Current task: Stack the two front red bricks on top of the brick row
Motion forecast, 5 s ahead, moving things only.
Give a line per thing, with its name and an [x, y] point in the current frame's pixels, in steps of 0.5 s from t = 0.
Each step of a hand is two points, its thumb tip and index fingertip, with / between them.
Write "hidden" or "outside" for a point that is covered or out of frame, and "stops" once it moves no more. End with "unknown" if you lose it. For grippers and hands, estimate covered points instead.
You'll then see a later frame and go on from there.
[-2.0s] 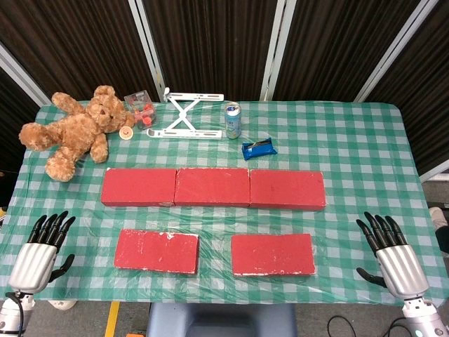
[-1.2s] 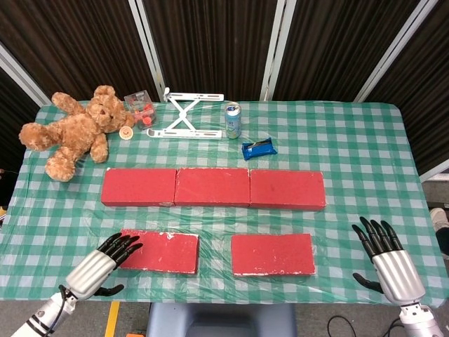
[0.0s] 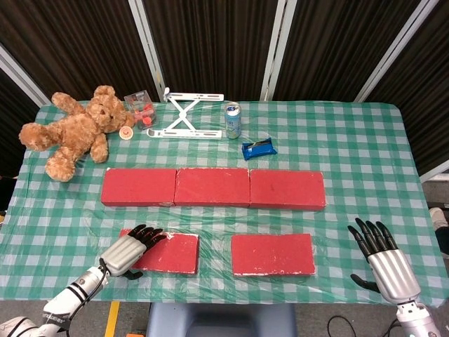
chipped red brick: [156, 251] [156, 251] [156, 251] [156, 247] [155, 233] [160, 188] [172, 177] [175, 181] stops
left robot hand: [142, 274]/[166, 236] [141, 271]/[165, 234] [139, 270]/[163, 232] [138, 266]/[161, 226] [136, 254]/[158, 211] [145, 209]/[164, 168] [157, 197]/[175, 158] [160, 199]/[179, 161] stops
right robot hand: [351, 275]/[349, 226] [351, 275]/[348, 226] [351, 275]/[348, 226] [351, 275]/[347, 227] [352, 275]/[349, 226] [358, 265]/[359, 216] [361, 261]/[363, 212] stops

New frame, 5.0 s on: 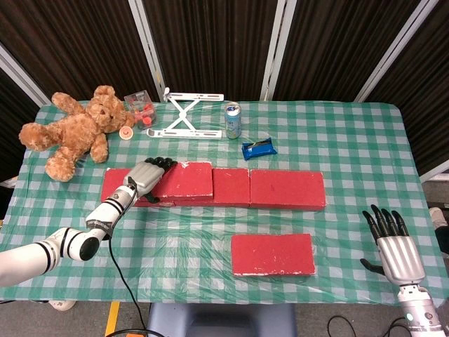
red brick: [272, 255] [272, 255] [272, 255] [272, 255] [272, 255] [272, 255] [269, 251] [269, 197] [277, 174] [270, 178] [263, 180]
left robot hand: [159, 199]/[176, 162] [159, 201]/[177, 166] [159, 202]/[177, 166] [130, 218]/[148, 180] [92, 257]/[101, 216] [83, 254]/[88, 213] [81, 253]/[85, 212] [80, 250]/[83, 210] [81, 248]/[83, 208] stops
right robot hand: [361, 260]/[363, 211] [361, 259]/[363, 211] [361, 260]/[363, 212] [332, 272]/[324, 225] [293, 284]/[277, 236] [282, 277]/[270, 232] [277, 273]/[267, 229] [278, 220]/[268, 174] [285, 195]/[276, 152] [279, 197]/[268, 157] [271, 199]/[260, 159]

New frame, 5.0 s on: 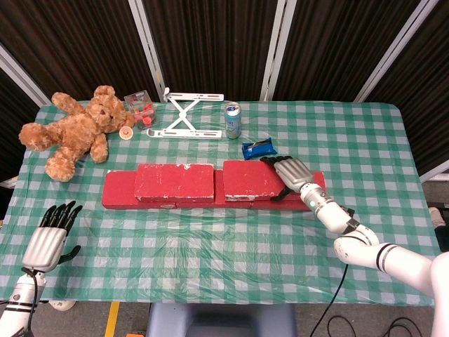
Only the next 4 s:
red brick: [263, 180] [256, 183] [255, 182] [255, 183] [256, 182] [256, 182] [255, 182] [252, 184] [250, 185]
right robot hand: [271, 199]/[260, 159] [265, 201]/[255, 161] [264, 201]/[254, 160] [265, 202]/[255, 161] [278, 196]/[274, 152] [299, 194]/[305, 164] [292, 203]/[299, 177] [285, 208]/[291, 181] [287, 209]/[292, 181]

